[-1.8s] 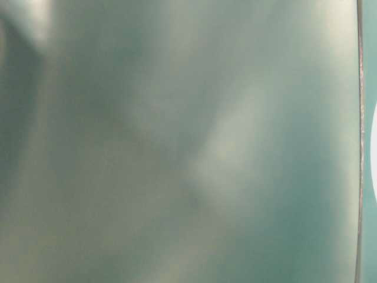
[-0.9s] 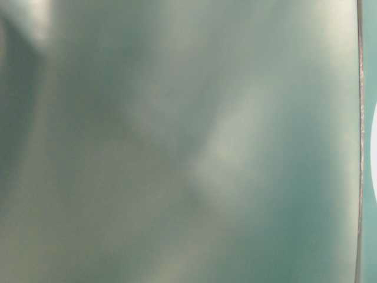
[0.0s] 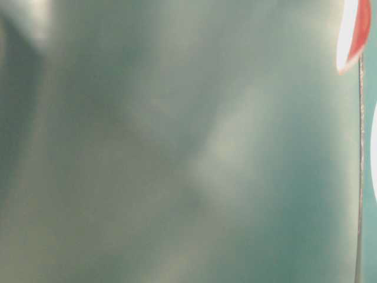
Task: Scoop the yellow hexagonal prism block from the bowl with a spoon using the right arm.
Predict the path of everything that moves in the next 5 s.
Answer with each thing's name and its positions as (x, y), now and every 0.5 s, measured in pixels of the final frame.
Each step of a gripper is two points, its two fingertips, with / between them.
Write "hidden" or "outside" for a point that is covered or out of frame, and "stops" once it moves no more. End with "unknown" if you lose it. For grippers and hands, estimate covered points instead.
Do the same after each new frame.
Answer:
red plastic spoon: (354, 29) (356, 64) (358, 98) (370, 78) hidden hidden (373, 125) (363, 147) (320, 142) (277, 132) (249, 105)
yellow hexagonal prism block: hidden hidden hidden hidden hidden hidden hidden hidden hidden (276, 167) (247, 128)
robot's right gripper: outside (319, 31)/(325, 36) (338, 85)/(346, 83) (364, 77)/(370, 70) outside outside (366, 137)/(364, 127) (350, 156)/(349, 145) (337, 144)/(337, 135) (245, 94)/(254, 93) (221, 65)/(231, 68)

